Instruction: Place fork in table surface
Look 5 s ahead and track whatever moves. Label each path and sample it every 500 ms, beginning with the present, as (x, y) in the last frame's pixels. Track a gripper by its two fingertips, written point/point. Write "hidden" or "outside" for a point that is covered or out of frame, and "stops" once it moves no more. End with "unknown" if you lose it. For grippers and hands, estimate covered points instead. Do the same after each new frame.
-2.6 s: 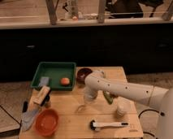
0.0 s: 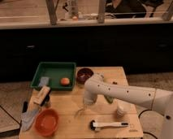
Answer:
metal fork: (81, 110) (79, 115) (77, 118) (76, 118) stops
robot's right gripper: (85, 109)/(84, 108) (83, 111)/(82, 110) (81, 115)/(80, 114) (81, 119)/(75, 113) (84, 122)/(71, 109) (84, 121)/(70, 108) (84, 121)/(70, 107) stops

